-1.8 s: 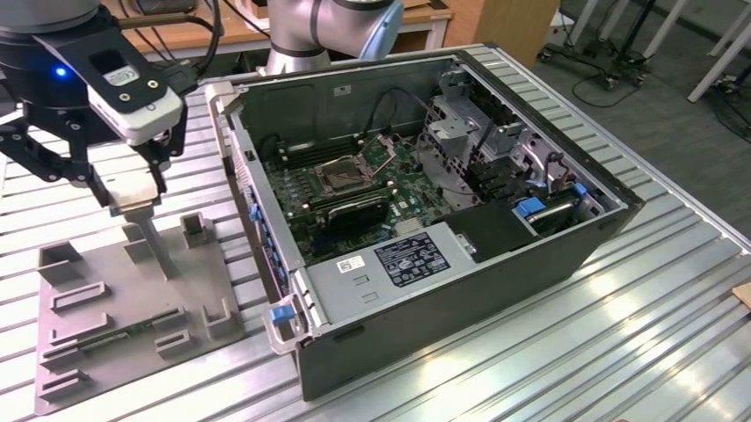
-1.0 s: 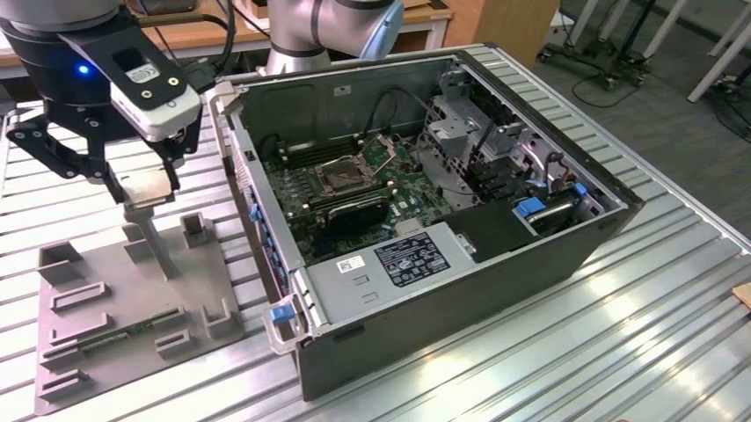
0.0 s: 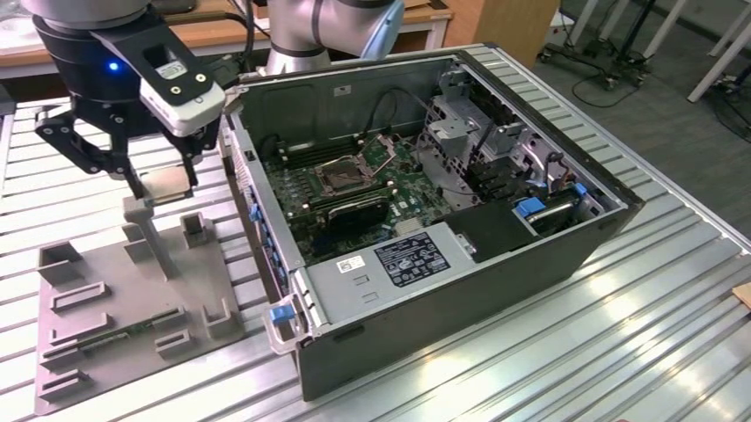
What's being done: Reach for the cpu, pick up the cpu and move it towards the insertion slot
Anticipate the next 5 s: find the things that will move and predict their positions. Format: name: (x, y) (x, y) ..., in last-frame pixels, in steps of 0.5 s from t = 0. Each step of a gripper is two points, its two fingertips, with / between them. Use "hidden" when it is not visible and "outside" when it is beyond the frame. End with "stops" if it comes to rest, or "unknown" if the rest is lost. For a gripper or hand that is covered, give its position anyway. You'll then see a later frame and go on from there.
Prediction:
square silver CPU: (165, 184) (176, 182) (184, 181) (189, 179) (188, 178) (188, 176) (188, 176) (191, 176) (195, 175) (199, 173) (202, 173)
black two-finger gripper: (140, 197)/(194, 184) (151, 194)/(204, 182) (159, 193)/(211, 181) (164, 191)/(216, 179) (164, 190)/(215, 178) (163, 189)/(215, 176) (164, 189)/(215, 176) (166, 188)/(218, 176) (170, 187)/(222, 175) (175, 185)/(227, 173) (177, 185)/(229, 173)

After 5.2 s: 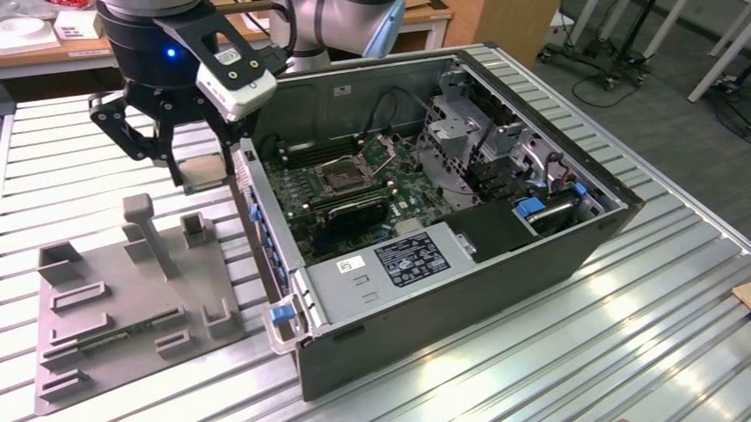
square silver CPU: (203, 172) (207, 172) (210, 171) (214, 170) (217, 169) (221, 168) (225, 168) (230, 167) (234, 166) (240, 165) (245, 164)
black two-finger gripper: (178, 185)/(230, 172) (183, 184)/(233, 172) (187, 183)/(236, 171) (189, 182)/(240, 170) (193, 181)/(243, 169) (197, 180)/(247, 168) (201, 179)/(250, 168) (206, 179)/(255, 167) (211, 178)/(260, 166) (217, 177)/(265, 165) (222, 175)/(270, 164)

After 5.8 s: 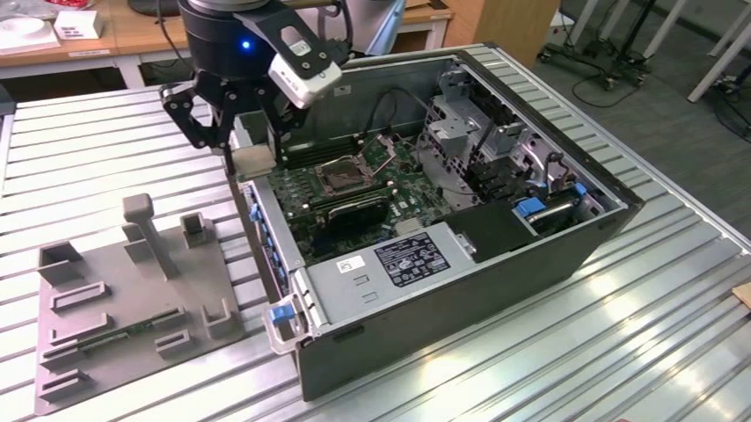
square silver CPU: (253, 162) (261, 161) (266, 159) (270, 158) (276, 157) (280, 156) (284, 155) (290, 154) (294, 153) (298, 152) (302, 152)
black two-finger gripper: (231, 173)/(278, 162) (239, 171)/(285, 161) (244, 170)/(289, 159) (249, 169)/(294, 158) (255, 168)/(299, 157) (259, 167)/(304, 156) (263, 166)/(307, 155) (269, 165)/(312, 154) (274, 164)/(317, 153) (278, 163)/(322, 152) (282, 162)/(325, 152)

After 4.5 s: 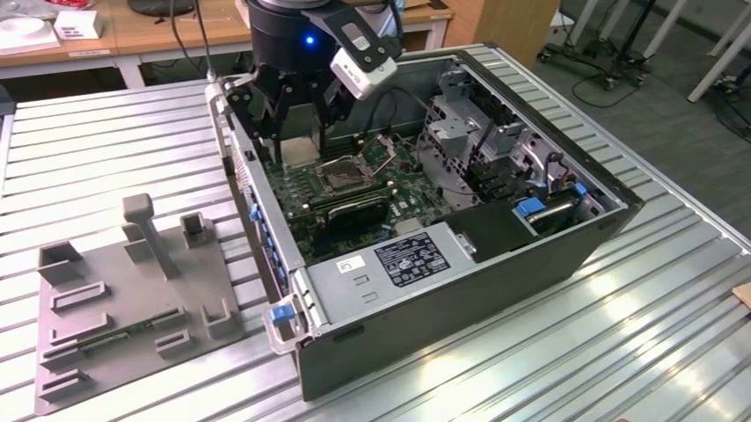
square silver CPU: (298, 152) (302, 152) (306, 151) (310, 150) (313, 149) (317, 148) (320, 148) (324, 147) (328, 146) (332, 145) (338, 145)
black two-finger gripper: (278, 163)/(322, 152) (282, 162)/(325, 152) (286, 161)/(329, 151) (290, 161)/(332, 150) (293, 160)/(335, 149) (297, 159)/(338, 148) (300, 158)/(341, 148) (305, 157)/(346, 147) (309, 157)/(350, 146) (313, 156)/(353, 145) (319, 154)/(359, 145)

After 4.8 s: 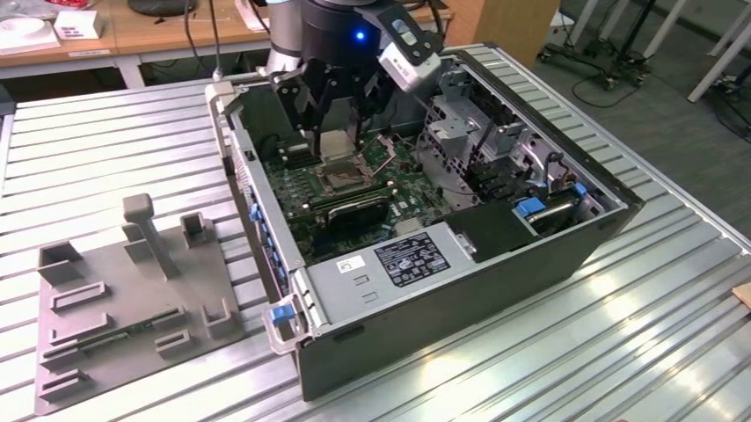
square silver CPU: (336, 145) (341, 144) (346, 143) (350, 142) (351, 142) (356, 142) stops
black two-finger gripper: (317, 155)/(357, 145) (323, 154)/(363, 144) (327, 153)/(367, 143) (331, 152)/(370, 142) (332, 152)/(371, 141) (336, 151)/(374, 141) stops

